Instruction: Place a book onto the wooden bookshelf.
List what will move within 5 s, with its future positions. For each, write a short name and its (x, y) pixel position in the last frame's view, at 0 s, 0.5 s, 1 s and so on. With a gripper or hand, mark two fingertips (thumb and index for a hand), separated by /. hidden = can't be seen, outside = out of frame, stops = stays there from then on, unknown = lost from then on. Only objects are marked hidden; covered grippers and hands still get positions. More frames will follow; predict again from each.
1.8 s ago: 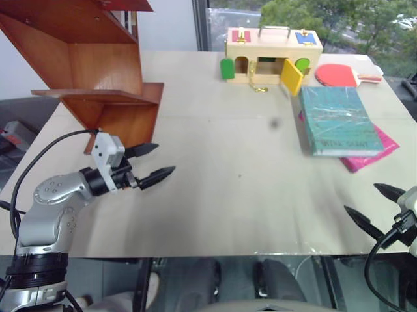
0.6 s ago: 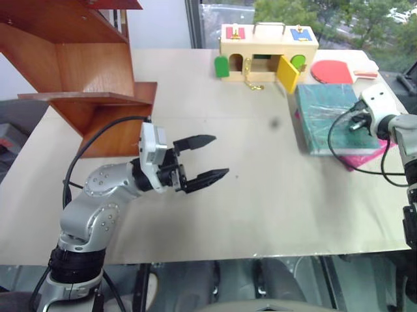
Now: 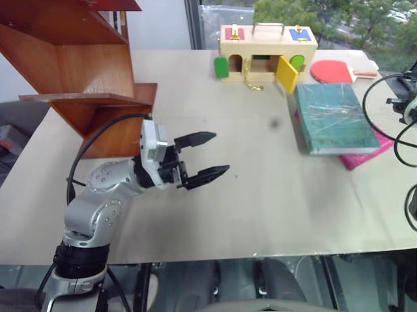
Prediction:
teal plastic-wrapped book: (335, 119) (335, 119) (334, 119) (332, 118) (330, 117) (329, 116) (329, 116) (312, 114) (299, 110) (293, 109) (290, 108)
pink book: (345, 132) (345, 132) (344, 132) (343, 131) (344, 130) (345, 128) (345, 128) (326, 126) (309, 126) (301, 127) (295, 128)
yellow toy box door: (287, 74) (287, 74) (287, 74) (287, 74) (287, 74) (287, 74) (287, 74) (281, 74) (275, 74) (271, 73) (271, 73)
right gripper: (393, 108)/(395, 104) (382, 136)/(384, 133) (370, 149)/(373, 145) (359, 162)/(362, 157) (338, 171)/(341, 166) (361, 141)/(365, 137) (378, 130)/(381, 125) (357, 135)/(360, 131) (338, 140)/(341, 136) (328, 138)/(331, 134) (299, 114)/(303, 110)
human hand: outside (27, 37)/(54, 86) outside outside outside outside (47, 40)/(61, 75) outside outside outside outside

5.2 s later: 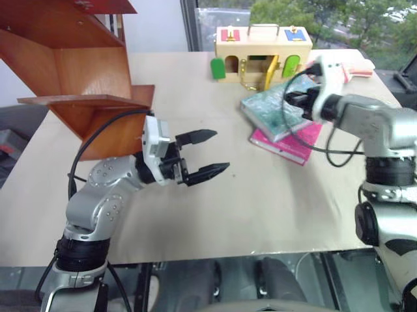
teal plastic-wrapped book: (289, 109) (296, 108) (291, 113) (298, 111) (295, 109) (297, 108) (313, 110) (329, 113) (332, 116) (325, 120) (326, 134)
pink book: (293, 128) (295, 129) (288, 129) (291, 129) (286, 129) (286, 129) (286, 129) (285, 128) (286, 128) (282, 128) (286, 129)
left gripper: (218, 133)/(230, 164) (212, 135)/(227, 165) (214, 133)/(228, 164) (212, 133)/(226, 163) (212, 134)/(225, 163) (207, 134)/(221, 163) (201, 133)/(218, 162) (207, 130)/(222, 159) (211, 131)/(224, 161) (213, 132)/(227, 162) (214, 131)/(227, 161)
right gripper: (283, 98)/(287, 94) (281, 127)/(284, 123) (275, 132)/(278, 128) (272, 136)/(275, 132) (287, 138)/(290, 134) (254, 103)/(258, 100) (265, 113)/(269, 110) (270, 123)/(274, 119) (310, 101)/(313, 97) (315, 112)/(319, 109) (339, 111)/(341, 107)

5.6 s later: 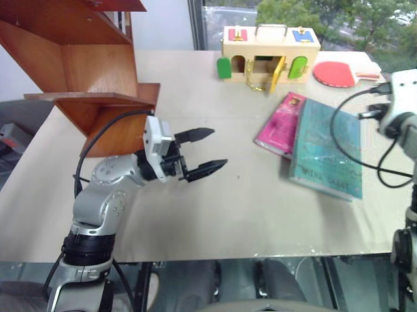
teal plastic-wrapped book: (326, 150) (321, 148) (315, 147) (312, 151) (313, 154) (307, 147) (299, 137) (300, 136) (300, 136) (300, 136) (291, 136)
left gripper: (215, 130)/(228, 160) (215, 133)/(227, 163) (213, 136)/(226, 165) (215, 137)/(227, 167) (222, 139)/(232, 170) (228, 142)/(236, 172) (229, 143)/(239, 170) (242, 147)/(253, 163) (267, 152)/(276, 148) (281, 155)/(290, 139) (270, 153)/(277, 140)
right gripper: (366, 109)/(369, 106) (372, 123)/(374, 120) (344, 133)/(345, 129) (356, 131)/(358, 127) (369, 159)/(372, 155) (345, 189)/(348, 185) (328, 179)/(339, 172) (322, 188)/(345, 174) (312, 179)/(343, 160) (309, 173)/(345, 151) (307, 170)/(343, 149)

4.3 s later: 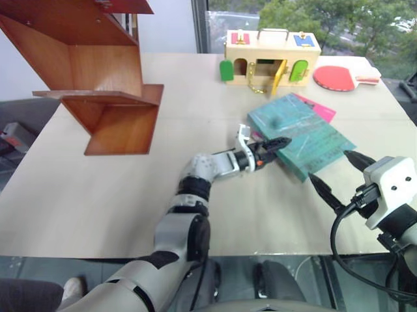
teal plastic-wrapped book: (300, 136) (295, 136) (282, 137) (282, 139) (285, 141) (284, 143) (286, 143) (282, 143) (277, 143) (272, 142) (218, 107)
pink book: (294, 130) (288, 130) (277, 129) stops
left gripper: (281, 155)/(292, 140) (274, 153)/(282, 140) (262, 152)/(267, 142) (263, 152)/(268, 143) (264, 155)/(268, 146) (262, 158)/(268, 147) (261, 161)/(266, 150) (257, 161)/(262, 151) (255, 158)/(260, 149) (253, 154)/(258, 147) (197, 120)/(199, 110)
right gripper: (308, 173)/(343, 151) (308, 171)/(344, 150) (305, 169)/(340, 148) (309, 170)/(344, 150) (303, 165)/(337, 144) (294, 164)/(325, 143) (291, 164)/(323, 143) (289, 169)/(320, 146) (287, 176)/(316, 152) (285, 184)/(313, 158) (280, 176)/(306, 150)

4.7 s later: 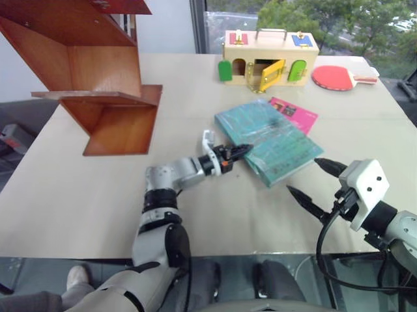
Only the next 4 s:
teal plastic-wrapped book: (268, 142) (193, 89) (124, 54) (85, 83) (90, 79) (92, 79) (89, 78) (83, 78) (85, 78)
left gripper: (250, 154)/(254, 146) (171, 102)/(171, 91) (106, 68)/(103, 54) (110, 93)/(112, 86) (172, 110)/(183, 135) (211, 126)/(220, 138) (202, 93)/(206, 92) (177, 106)/(184, 108) (192, 143)/(205, 152)
right gripper: (286, 185)/(314, 159) (277, 172)/(301, 145) (266, 158)/(288, 128) (255, 145)/(275, 110) (269, 162)/(287, 131) (289, 170)/(311, 143) (289, 151)/(318, 120) (286, 150)/(313, 114) (287, 170)/(309, 136)

